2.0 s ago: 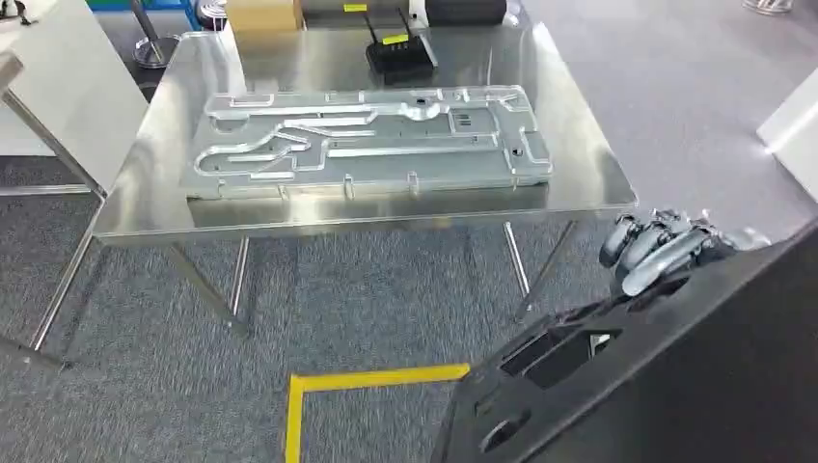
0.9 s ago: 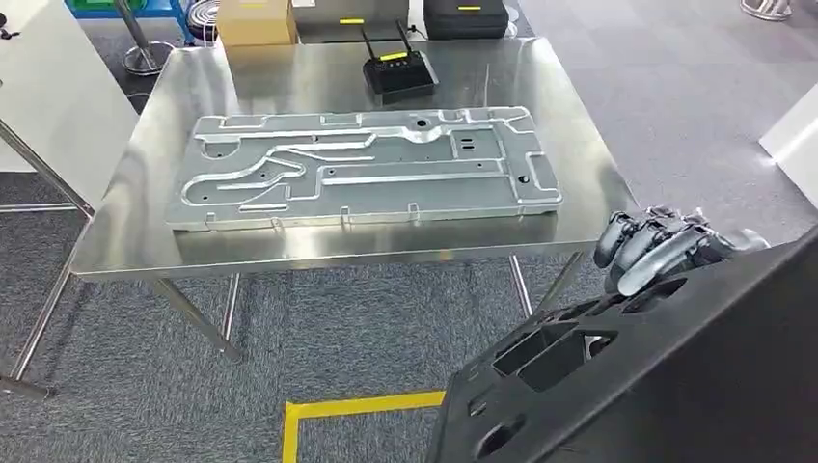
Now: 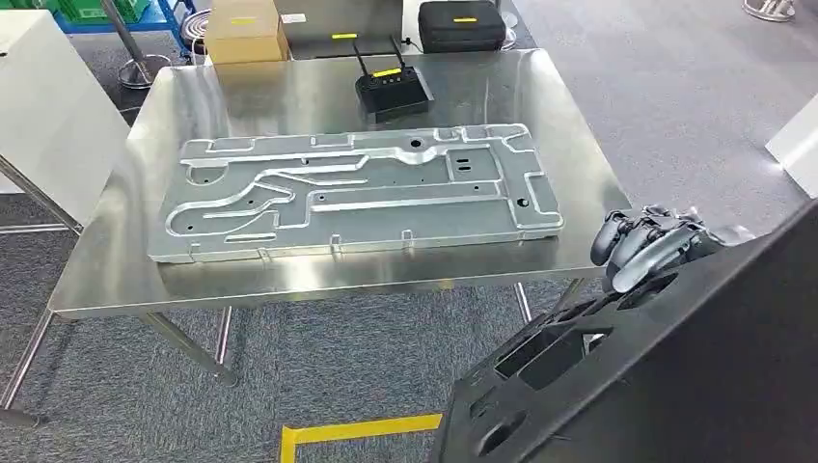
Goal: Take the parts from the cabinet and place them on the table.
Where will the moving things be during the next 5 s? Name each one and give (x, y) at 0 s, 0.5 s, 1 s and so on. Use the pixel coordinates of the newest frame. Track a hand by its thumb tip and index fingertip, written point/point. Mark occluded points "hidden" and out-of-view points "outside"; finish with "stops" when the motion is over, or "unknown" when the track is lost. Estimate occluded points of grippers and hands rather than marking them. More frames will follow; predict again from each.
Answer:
black plastic bracket: (675, 393) (677, 397) (675, 402) (672, 394) (626, 377) (588, 102) (591, 87) (492, 130) (450, 165) (400, 213) (398, 225)
right robot hand: (622, 335)/(617, 288) (629, 336)/(625, 290) (628, 340)/(624, 293) (625, 335)/(621, 288) (620, 313)/(603, 272) (679, 81)/(725, 15) (654, 32)/(677, 18) (509, 74)/(514, 32) (422, 113)/(420, 64) (354, 165)/(360, 92) (358, 140)/(373, 64)

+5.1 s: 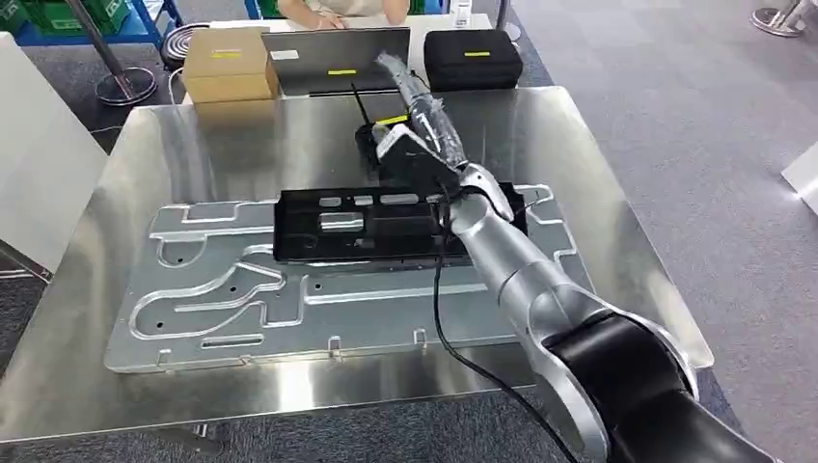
black plastic bracket: (400, 225) (410, 225) (405, 210) (400, 195) (397, 175) (395, 149) (385, 118) (394, 97) (382, 77) (386, 64) (389, 51)
right robot hand: (363, 132)/(380, 56) (610, 183)/(675, 69) (647, 268)/(704, 177) (684, 354)/(734, 285) (707, 405)/(751, 349) outside outside outside outside outside outside

